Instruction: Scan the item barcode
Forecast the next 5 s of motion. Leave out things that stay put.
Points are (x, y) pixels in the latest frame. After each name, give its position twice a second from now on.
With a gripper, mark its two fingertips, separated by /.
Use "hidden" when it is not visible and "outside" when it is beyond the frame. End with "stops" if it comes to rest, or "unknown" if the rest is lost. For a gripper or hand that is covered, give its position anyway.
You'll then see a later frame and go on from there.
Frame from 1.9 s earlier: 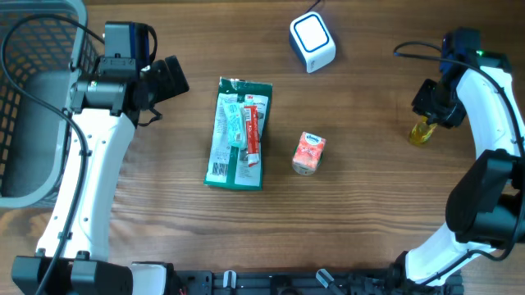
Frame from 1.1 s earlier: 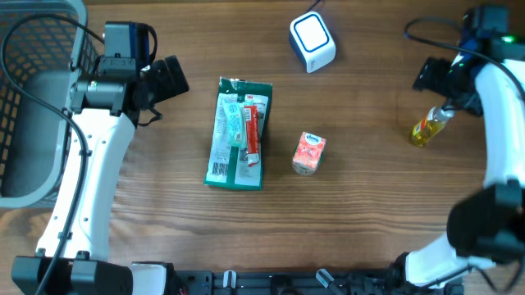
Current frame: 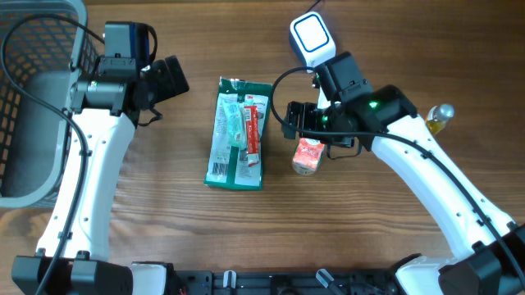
red tissue pack: (309, 151) (309, 151) (309, 151) (309, 151) (309, 151) (307, 151) (298, 134) (294, 128) (296, 137) (297, 142) (298, 146)
robot's right gripper: (284, 127)/(323, 134) (295, 138)/(316, 142) (296, 140)/(317, 143) (307, 147)/(323, 150) (311, 150)/(325, 153) (316, 153)/(317, 153) (309, 134)/(309, 134) (304, 127)/(304, 127) (307, 136)/(307, 136) (308, 142)/(307, 142) (308, 142)/(308, 142)

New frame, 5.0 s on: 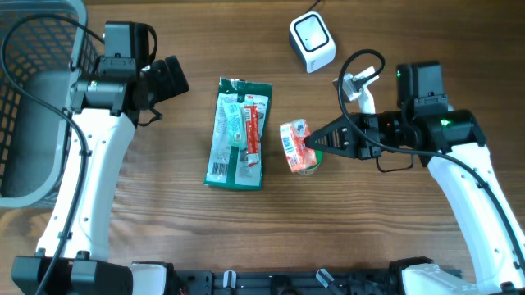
red tissue pack: (298, 146) (298, 146) (296, 145) (305, 136) (324, 119) (345, 74) (345, 34) hidden hidden hidden hidden
robot's right gripper: (308, 142)/(308, 142) (308, 142)/(308, 142) (307, 142)/(307, 141) (309, 137)/(310, 137) (336, 127)/(336, 127) (364, 69)/(365, 69) (338, 22)/(338, 22) (323, 28)/(323, 28) (327, 31)/(328, 31) (350, 46)/(350, 46) (379, 118)/(379, 118)

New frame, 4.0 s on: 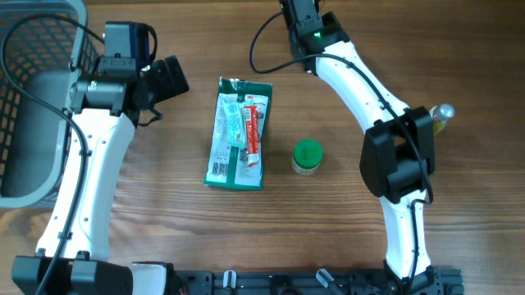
red tissue pack: hidden hidden hidden (374, 154) (380, 157) (385, 162) (389, 166) stops
robot's right gripper: (327, 31)/(328, 31) (350, 46)/(350, 46) (379, 118)/(379, 118) (379, 148)/(380, 148) (379, 142)/(405, 142) (324, 121)/(357, 124) (292, 127)/(329, 129) (283, 137)/(323, 139) (289, 141)/(330, 145) (292, 145)/(328, 148) (292, 147)/(327, 150)

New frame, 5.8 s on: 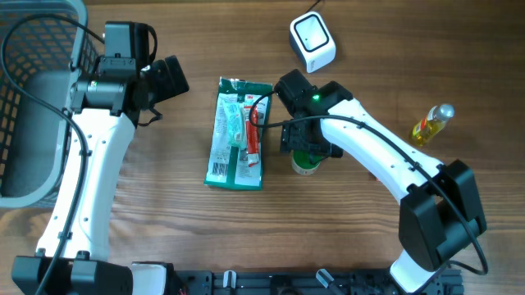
robot's right gripper: (292, 147)/(327, 150) (292, 147)/(327, 150) (292, 146)/(327, 149) (292, 146)/(327, 149) (292, 146)/(327, 150) (294, 158)/(327, 161) (295, 157)/(324, 160) stops

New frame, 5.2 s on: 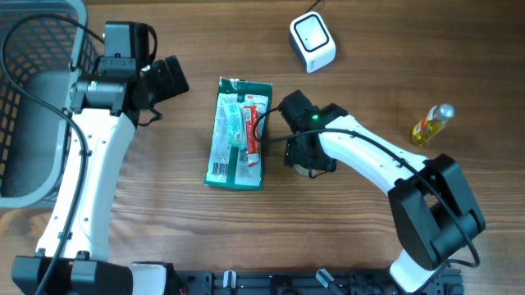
green-lidded jar: (307, 157) (311, 157) (311, 160) (306, 166) (301, 171) (304, 154) (316, 99) (324, 38) (318, 18) (311, 10) (322, 14)
robot's right gripper: (295, 161)/(321, 164) (298, 161)/(324, 165) (303, 161)/(327, 168) (291, 162)/(310, 180) (287, 164)/(305, 185) (288, 149)/(307, 164) (303, 104)/(326, 112) (313, 34)/(340, 34) (302, 25)/(327, 25) (299, 11)/(323, 11) (298, 12)/(321, 10)

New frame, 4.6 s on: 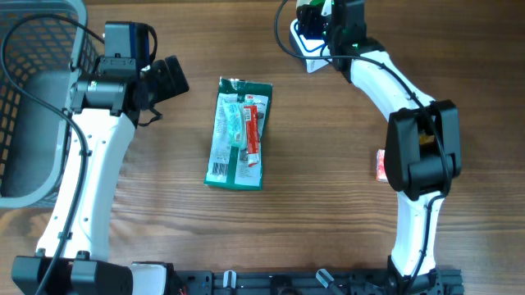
red tissue pack: (389, 166) (389, 166) (389, 166) (389, 166) (392, 167) (396, 169) (396, 169) (396, 169) (397, 170) stops
green-lidded jar: (310, 9) (325, 15) (344, 50) (355, 117) (362, 147) (374, 149) (375, 146) (375, 145) (376, 145) (378, 147) (380, 149)
robot's right gripper: (299, 11)/(322, 12) (299, 11)/(324, 9) (343, 40)/(374, 39) (340, 130)/(367, 131) (354, 158)/(380, 159) (359, 151)/(386, 152) (351, 123)/(390, 126) (337, 135)/(340, 135) (362, 142)/(362, 142) (360, 143)/(361, 143) (380, 147)/(383, 148)

